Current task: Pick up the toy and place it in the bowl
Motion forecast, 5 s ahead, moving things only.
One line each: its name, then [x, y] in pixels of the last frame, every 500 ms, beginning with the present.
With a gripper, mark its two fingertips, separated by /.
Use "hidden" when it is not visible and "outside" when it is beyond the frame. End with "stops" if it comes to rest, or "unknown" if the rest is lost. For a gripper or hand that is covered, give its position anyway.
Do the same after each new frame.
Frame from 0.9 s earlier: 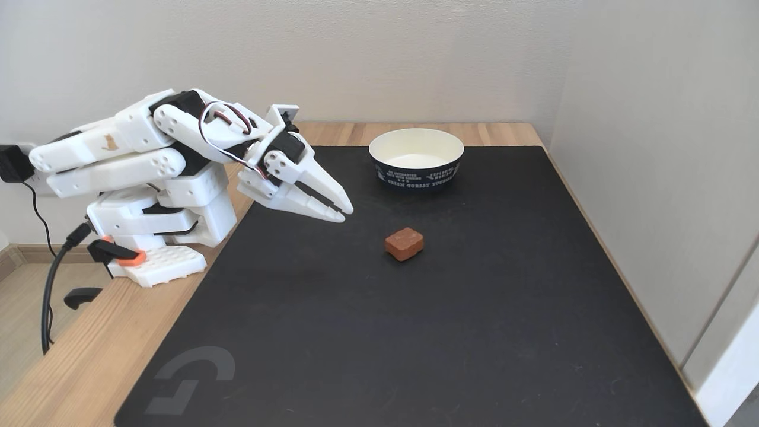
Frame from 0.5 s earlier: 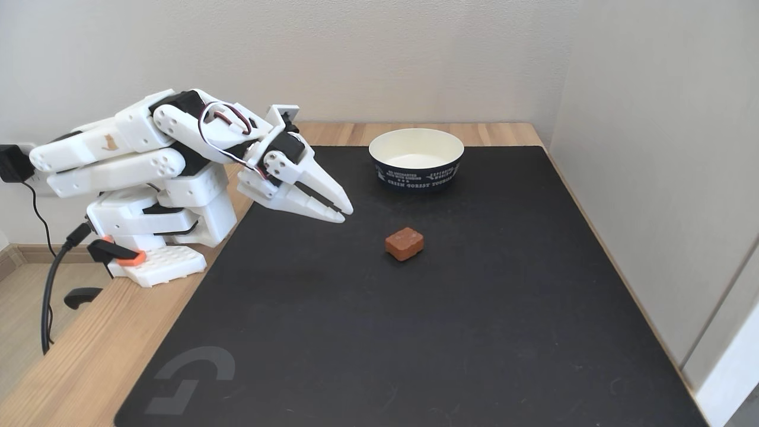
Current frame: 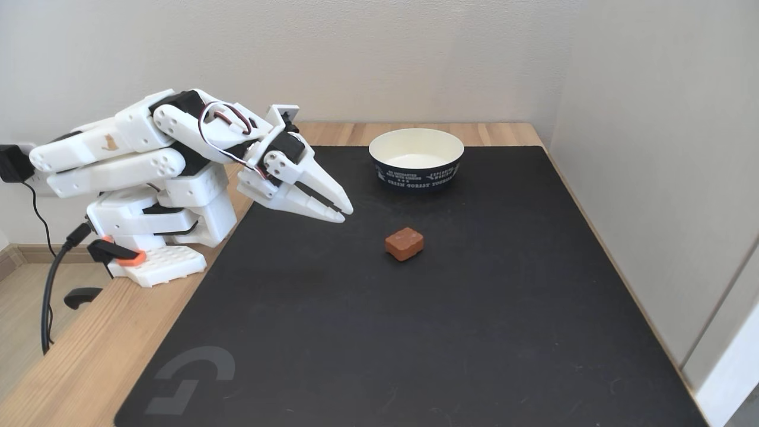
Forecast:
small brown toy block: [404, 244] [404, 244] [404, 244] [404, 244] [404, 244] [404, 244] [404, 244] [419, 184] [437, 109] [413, 115] [428, 148]
gripper: [346, 218]/[346, 217] [346, 218]/[346, 217] [346, 218]/[346, 217] [347, 219]/[370, 191] [343, 199]/[366, 191] [368, 214]/[400, 225] [382, 242]/[413, 259] [395, 247]/[402, 250] [447, 166]/[452, 165] [409, 120]/[413, 117] [401, 137]/[416, 127]

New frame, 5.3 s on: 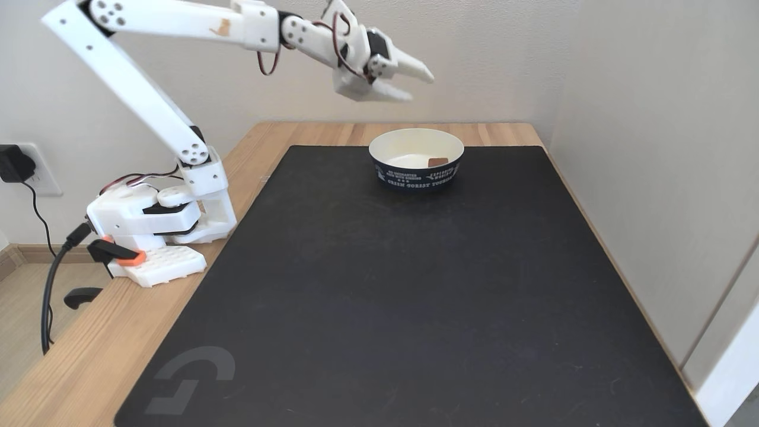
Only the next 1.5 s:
gripper: [417, 90]/[424, 83] [376, 94]/[376, 93] [352, 206]/[352, 206] [345, 216]/[345, 216]

